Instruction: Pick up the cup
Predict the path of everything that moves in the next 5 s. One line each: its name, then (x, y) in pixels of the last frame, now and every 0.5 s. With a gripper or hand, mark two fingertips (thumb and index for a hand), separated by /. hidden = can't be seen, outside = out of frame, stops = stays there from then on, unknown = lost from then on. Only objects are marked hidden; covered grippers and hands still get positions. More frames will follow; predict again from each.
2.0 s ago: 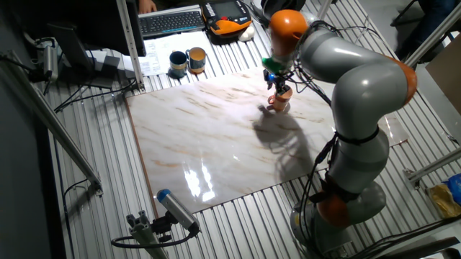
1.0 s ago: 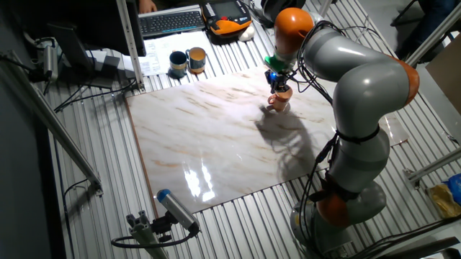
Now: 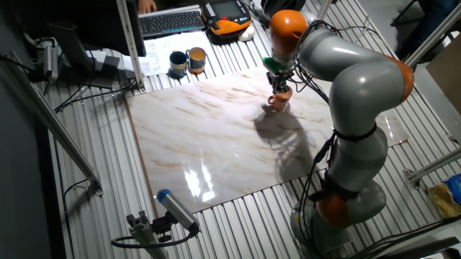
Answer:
gripper: (274, 92)/(274, 92) (273, 92)/(273, 92) (272, 91)/(273, 93) (270, 89)/(275, 95) (268, 86)/(276, 97) (268, 88)/(276, 98) (268, 89)/(276, 100) stops

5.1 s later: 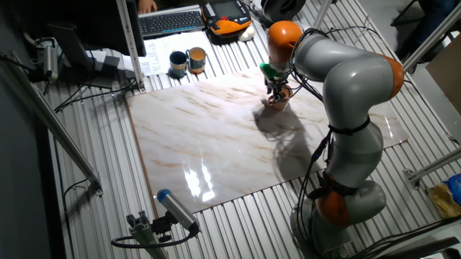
pink mug: (281, 99) (281, 99) (281, 99) (281, 99) (281, 98) (281, 97) (282, 96) (282, 94) (279, 91) (276, 90) (274, 89)

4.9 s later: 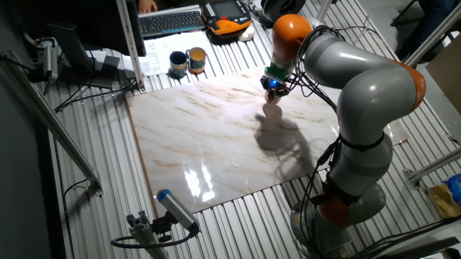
human hand: (156, 10)/(150, 12) (156, 10)/(150, 12) (156, 10)/(150, 12) (157, 10)/(150, 12) (157, 10)/(151, 12) (157, 10)/(151, 12) (157, 10)/(151, 12) (160, 6)/(156, 10) outside (165, 5)/(161, 9) (174, 11)/(170, 17)

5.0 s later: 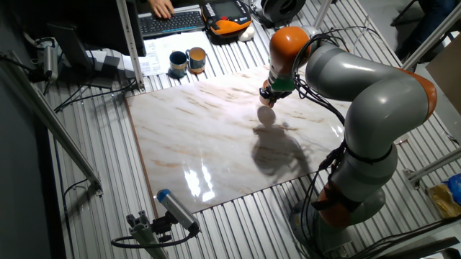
pink mug: (269, 92) (269, 92) (269, 92) (269, 92) (269, 92) (269, 92) (269, 92) (269, 92) (269, 92) (275, 107) (282, 125)
human hand: (174, 11)/(170, 17) (183, 15)/(179, 20) (182, 9)/(179, 16) outside (173, 2)/(176, 7) (156, 6)/(163, 9) (161, 4)/(167, 8) (171, 0)/(175, 3) (180, 4)/(177, 10) (186, 6)/(185, 14) (190, 6)/(189, 17)

